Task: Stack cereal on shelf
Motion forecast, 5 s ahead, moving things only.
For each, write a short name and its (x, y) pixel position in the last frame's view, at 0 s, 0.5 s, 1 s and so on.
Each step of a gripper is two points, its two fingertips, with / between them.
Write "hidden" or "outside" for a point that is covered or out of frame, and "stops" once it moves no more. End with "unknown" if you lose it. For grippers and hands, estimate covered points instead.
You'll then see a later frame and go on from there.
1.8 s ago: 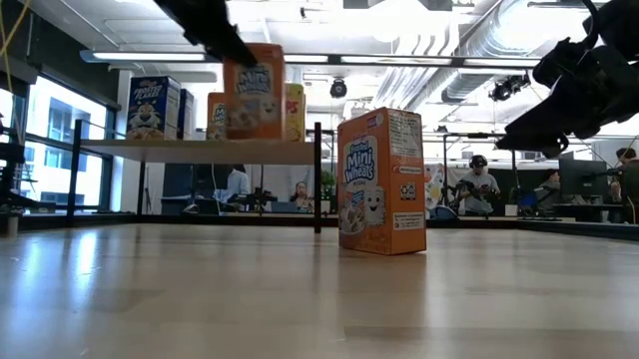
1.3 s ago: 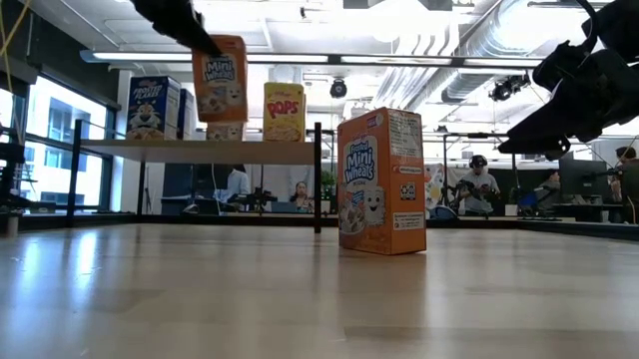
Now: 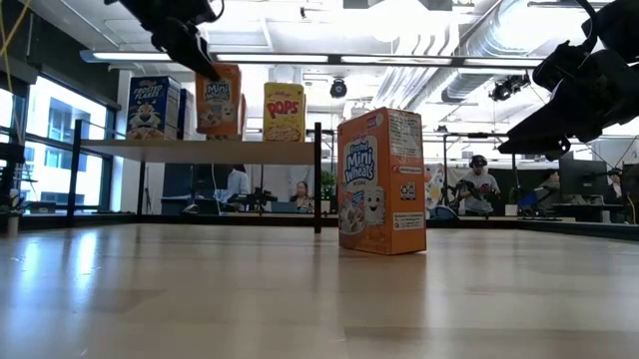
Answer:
orange Mini Wheats cereal box: (219, 100) (220, 108) stops
robot's left gripper: (222, 81)/(218, 80) (223, 96)/(219, 94) (224, 98)/(219, 96) (224, 93)/(219, 92) (216, 69)/(214, 66) (224, 31)/(217, 17) (227, 7)/outside (240, 7)/outside (270, 3)/outside (290, 8)/outside (292, 8)/outside
robot's right gripper: (506, 137)/(498, 151) (506, 137)/(498, 151) (506, 137)/(498, 151) (506, 137)/(498, 151) (506, 137)/(498, 151) (506, 138)/(498, 151) (506, 138)/(498, 151) (506, 138)/(499, 152) (507, 140)/(499, 153) (506, 138)/(498, 152) (506, 104)/(494, 125)

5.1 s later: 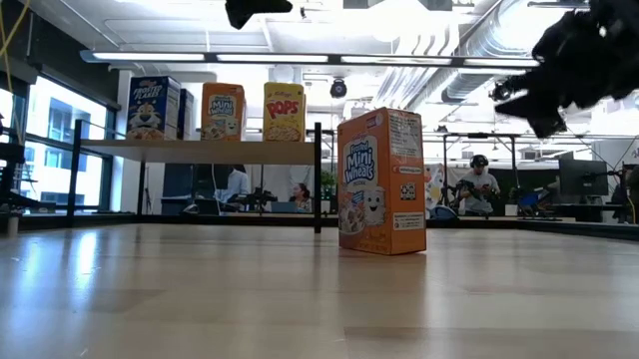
robot's left gripper: (291, 9)/outside (291, 9)/outside (292, 17)/outside (290, 24)/(292, 7) stops
robot's right gripper: (507, 90)/(494, 112) (517, 23)/(505, 50) (544, 41)/(544, 68) (593, 38)/(596, 67) outside outside outside outside outside outside outside

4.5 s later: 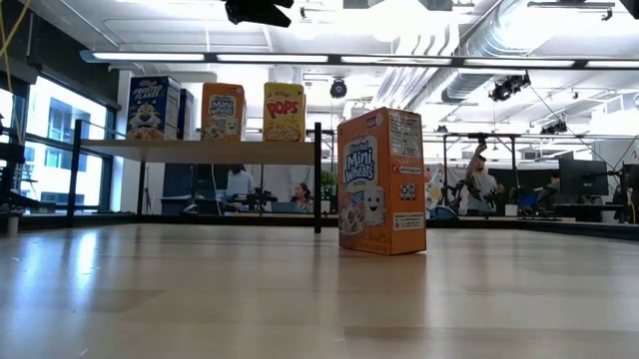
yellow Pops cereal box: hidden hidden hidden (635, 112) (520, 80) (443, 101) (417, 111) (397, 125) (407, 159) (414, 177) (421, 184)
robot's right gripper: outside outside outside outside (532, 52)/(532, 59) (455, 78)/(454, 83) (415, 84)/(412, 87) (408, 108)/(404, 112) (419, 137)/(415, 140) (421, 157)/(417, 160) (426, 163)/(421, 165)

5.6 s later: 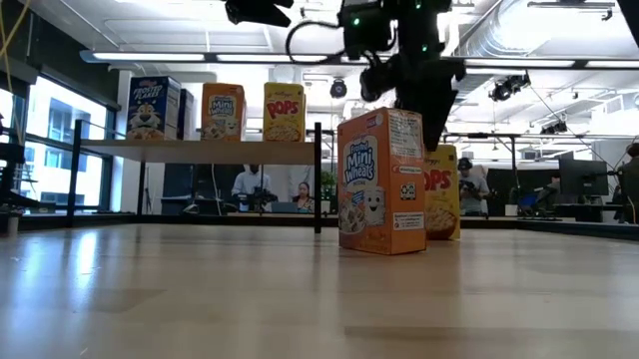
robot's left gripper: (290, 24)/(292, 7) (290, 24)/(292, 7) (290, 24)/(292, 7) (291, 23)/(293, 6) outside outside (347, 34)/(351, 20) (379, 72)/(386, 63) (396, 105)/(404, 99) (402, 129)/(411, 123) (407, 144)/(417, 140)
robot's right gripper: (430, 152)/(422, 156) (423, 86)/(416, 93) (461, 44)/(454, 58) (495, 55)/(485, 74) (506, 71)/(496, 89) (502, 77)/(491, 97) (497, 88)/(484, 111) (510, 82)/(492, 106) stops

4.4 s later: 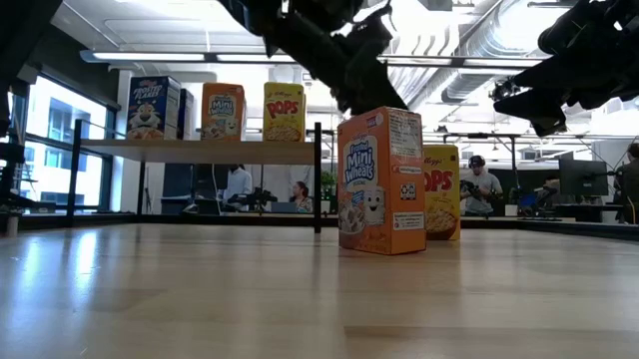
yellow Pops cereal box: (429, 192) (429, 192) (429, 192) (429, 192) (429, 192) (426, 185) (407, 146) (388, 108) (368, 71) (348, 44) (334, 43)
robot's left gripper: (399, 124)/(408, 118) (406, 145)/(417, 140) (407, 144)/(417, 140) (405, 145)/(417, 141) (411, 157)/(423, 155) (415, 160)/(422, 159) (415, 159)/(421, 157) (389, 103)/(392, 99) (353, 38)/(354, 30) (335, 15)/(335, 5) (327, 25)/(327, 16)
robot's right gripper: (511, 83)/(493, 108) (512, 86)/(494, 110) (512, 86)/(494, 110) (512, 87)/(494, 111) (512, 87)/(494, 112) (512, 88)/(495, 113) (513, 91)/(495, 115) (513, 92)/(495, 116) (511, 98)/(493, 117) (517, 90)/(498, 109) (525, 76)/(502, 97)

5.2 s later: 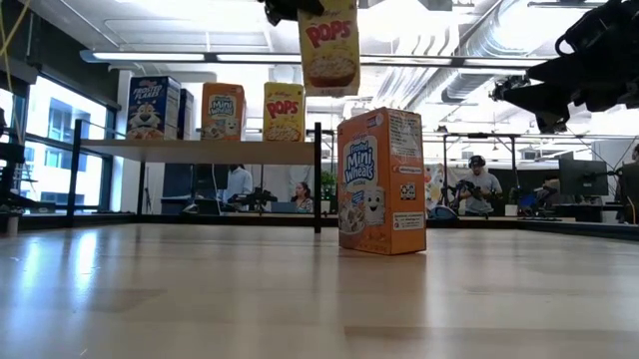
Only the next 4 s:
yellow Pops cereal box: (329, 45) (296, 32) (276, 52) (274, 67) (280, 85) (283, 93) (284, 97) (285, 104) (285, 107)
robot's left gripper: (321, 23)/(321, 14) (287, 5)/outside (272, 30)/(271, 24) (268, 49)/(268, 45) (277, 67)/(278, 64) (279, 72)/(280, 68) (281, 78)/(281, 75) (280, 86)/(281, 82) (280, 91)/(281, 86)

